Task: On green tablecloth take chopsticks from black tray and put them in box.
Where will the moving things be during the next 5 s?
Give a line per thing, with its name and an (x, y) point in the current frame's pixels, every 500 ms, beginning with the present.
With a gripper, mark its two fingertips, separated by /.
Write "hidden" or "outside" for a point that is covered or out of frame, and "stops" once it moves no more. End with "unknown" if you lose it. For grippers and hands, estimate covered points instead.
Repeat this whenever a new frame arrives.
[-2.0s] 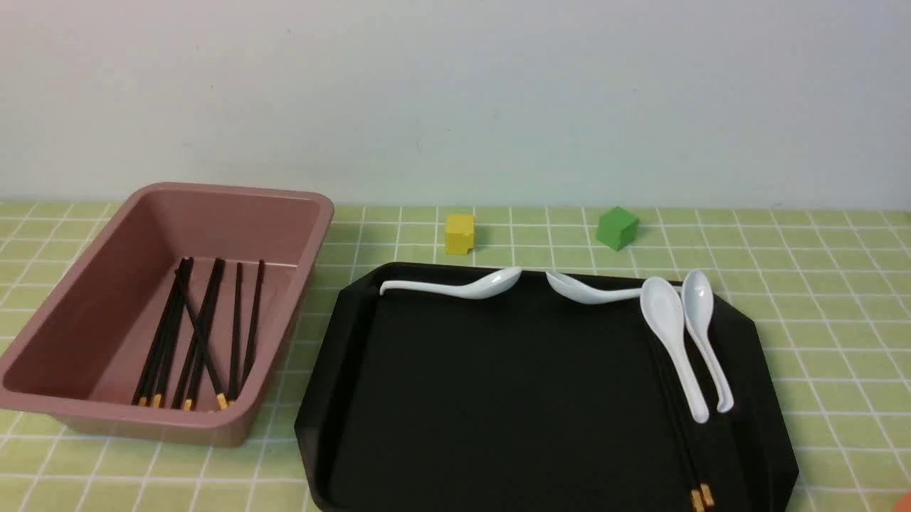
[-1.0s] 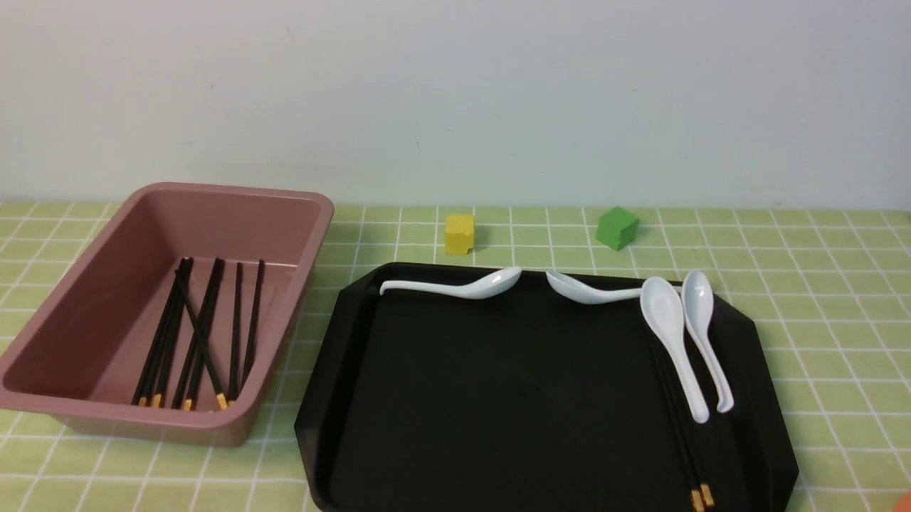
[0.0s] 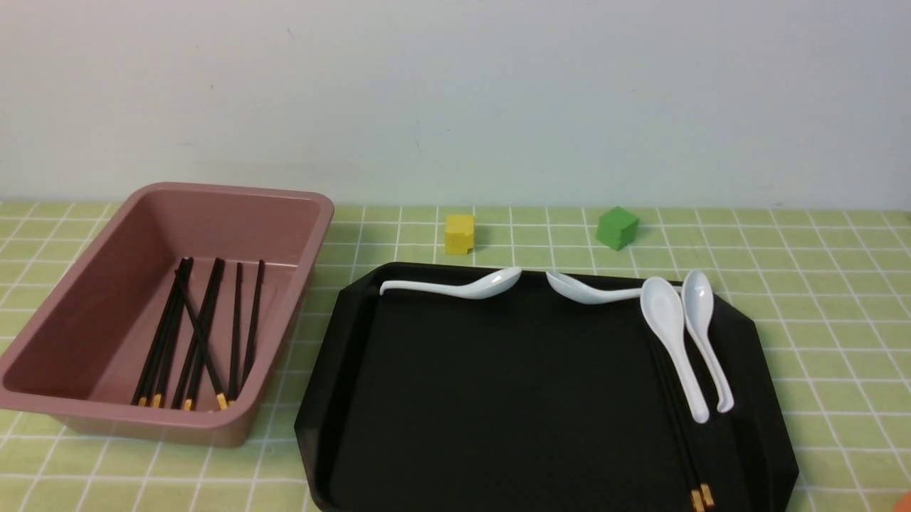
black chopsticks with gold ends: (676, 408) (676, 408) (676, 408) (676, 408) (676, 408) (666, 394) (641, 360) (615, 325) (439, 292) (162, 259) (172, 290)
robot's right gripper: outside outside outside outside (695, 473)/(718, 471) (683, 509)/(720, 503) (701, 511)/(719, 508) (704, 469)/(723, 467) (461, 314)/(477, 312) (195, 338)/(211, 334) (194, 349)/(220, 345)

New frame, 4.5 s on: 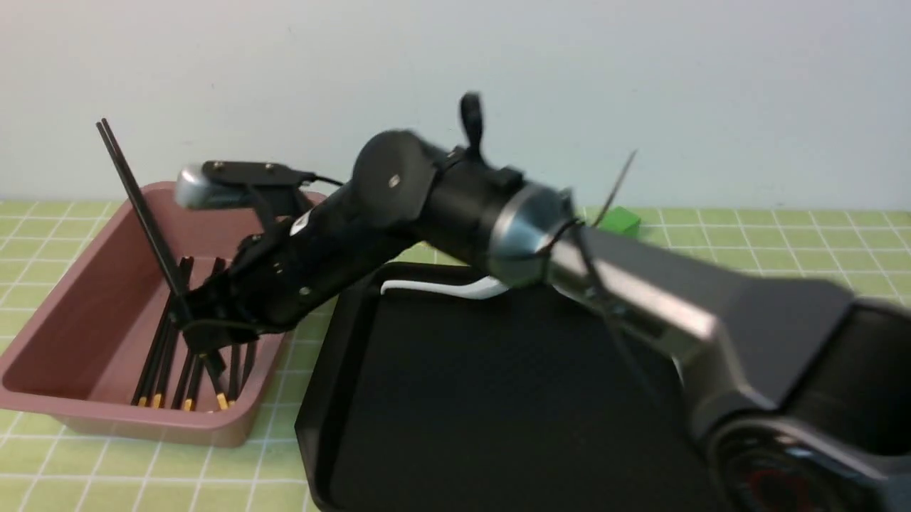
black chopsticks with gold ends: (162, 259) (172, 290) (181, 320) (185, 333) stops
robot's right gripper: (195, 338)/(211, 334) (194, 349)/(220, 345) (363, 193)/(363, 193) (697, 155)/(698, 155) (825, 461)/(826, 460) (807, 470)/(809, 467) (806, 472)/(810, 468) outside outside outside outside

